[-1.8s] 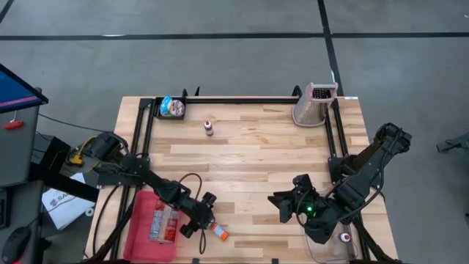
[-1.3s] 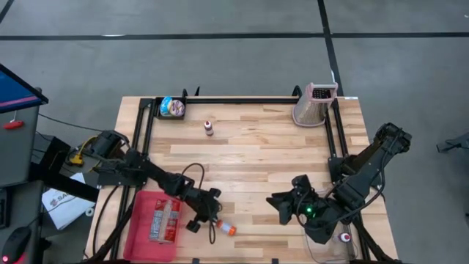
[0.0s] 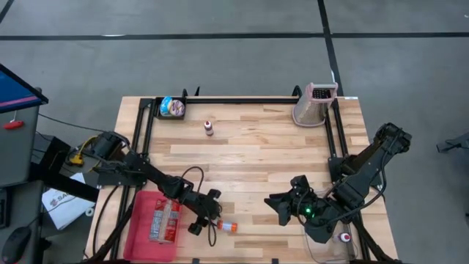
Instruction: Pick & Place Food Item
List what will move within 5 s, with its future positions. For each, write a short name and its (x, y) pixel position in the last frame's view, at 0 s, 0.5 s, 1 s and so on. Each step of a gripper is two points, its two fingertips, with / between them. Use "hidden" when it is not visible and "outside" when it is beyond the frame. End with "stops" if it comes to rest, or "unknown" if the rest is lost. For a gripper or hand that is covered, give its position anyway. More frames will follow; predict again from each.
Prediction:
orange bottle with white label: (226, 226) (230, 224) (235, 223) (234, 210) (241, 182) (241, 182) (241, 182) (240, 182) (251, 197) (293, 224) hidden
robot's left gripper: (219, 219)/(215, 227) (219, 220)/(215, 227) (225, 218)/(222, 224) (226, 208)/(223, 211) (232, 185)/(229, 187) (233, 184)/(230, 186) (233, 183)/(230, 186) (234, 183)/(230, 186) (223, 166)/(220, 171) (206, 148)/(202, 154) (202, 155)/(198, 162)
robot's right gripper: (265, 200)/(269, 196) (265, 200)/(269, 197) (263, 204)/(267, 199) (254, 203)/(257, 190) (250, 197)/(253, 180) (246, 188)/(250, 172) (243, 190)/(246, 174) (242, 187)/(244, 179) (248, 201)/(249, 193) (290, 228)/(291, 221) (318, 235)/(320, 228)

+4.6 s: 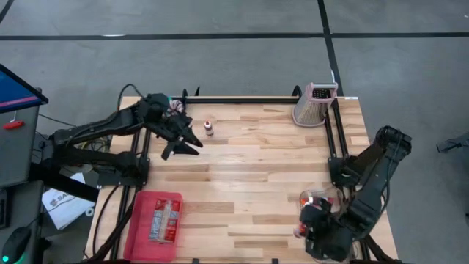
orange bottle with white label: (303, 230) hidden hidden hidden hidden (308, 219) stops
robot's left gripper: (203, 148)/(200, 154) (203, 158)/(199, 165) (207, 165)/(204, 172) (208, 163)/(205, 169) (209, 165)/(206, 172) (211, 156)/(209, 163) (205, 138)/(208, 147) (208, 130)/(211, 135) (215, 126)/(217, 128) (221, 129)/(221, 129) (213, 128)/(213, 129)
robot's right gripper: (299, 233)/(301, 226) (320, 232)/(323, 225) (334, 231)/(337, 224) (334, 222)/(337, 216) (330, 216)/(335, 207) (310, 215)/(319, 205) (278, 174)/(288, 166) (274, 166)/(285, 159) (273, 165)/(284, 159) (271, 161)/(282, 155) (269, 163)/(280, 158)

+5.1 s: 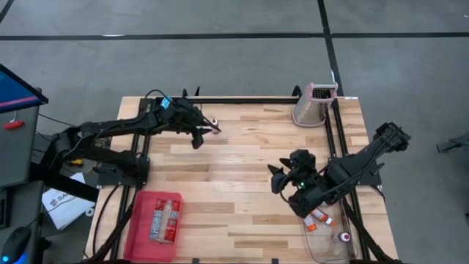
red bottle with white label: (215, 126) (215, 126) (215, 125) (222, 133) (231, 142) (235, 141) (237, 137) stops
robot's left gripper: (210, 126)/(212, 131) (214, 119)/(218, 129) (212, 118)/(217, 126) (214, 117)/(217, 120) (227, 129)/(228, 132) (233, 129)/(232, 130) (231, 126)/(230, 127) stops
robot's right gripper: (269, 164)/(279, 159) (266, 167)/(276, 162) (266, 170)/(276, 164) (267, 173)/(277, 166) (266, 167)/(277, 161) (253, 159)/(264, 147) (249, 149)/(260, 136) (241, 146)/(252, 133) (236, 143)/(247, 130) (237, 143)/(246, 131) (238, 142)/(244, 134)

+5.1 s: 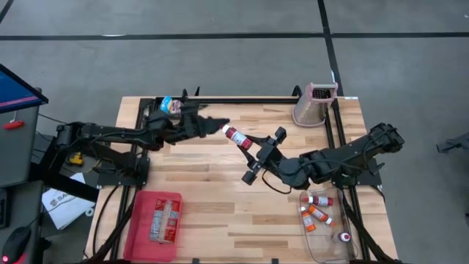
red bottle with white label: (236, 136) (245, 163) (254, 190) (274, 213) hidden hidden hidden (326, 241) stops
robot's left gripper: (230, 121)/(226, 120) (207, 102)/(200, 105) (198, 124)/(191, 131) (204, 133)/(197, 140) (210, 146)/(205, 154) (211, 159)/(207, 167) (211, 160)/(207, 168) (211, 162)/(207, 170) (209, 169)/(205, 183) (188, 147)/(184, 159) (185, 158)/(181, 169)
robot's right gripper: (238, 144)/(245, 135) (250, 167)/(257, 158) (263, 205)/(266, 197) (274, 216)/(278, 209) (315, 238)/(320, 231) (342, 236)/(347, 229) (334, 236)/(339, 230) (332, 230)/(339, 221) (283, 207)/(290, 198) (252, 192)/(259, 183) (247, 190)/(254, 182)

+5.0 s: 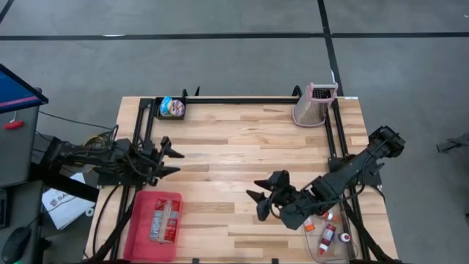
robot's right gripper: (247, 190)/(254, 182) (246, 190)/(253, 182) (237, 180)/(244, 171) (211, 168)/(210, 157) (255, 164)/(252, 153) (283, 166)/(280, 157) (289, 164)/(287, 156) (294, 162)/(293, 154) stops

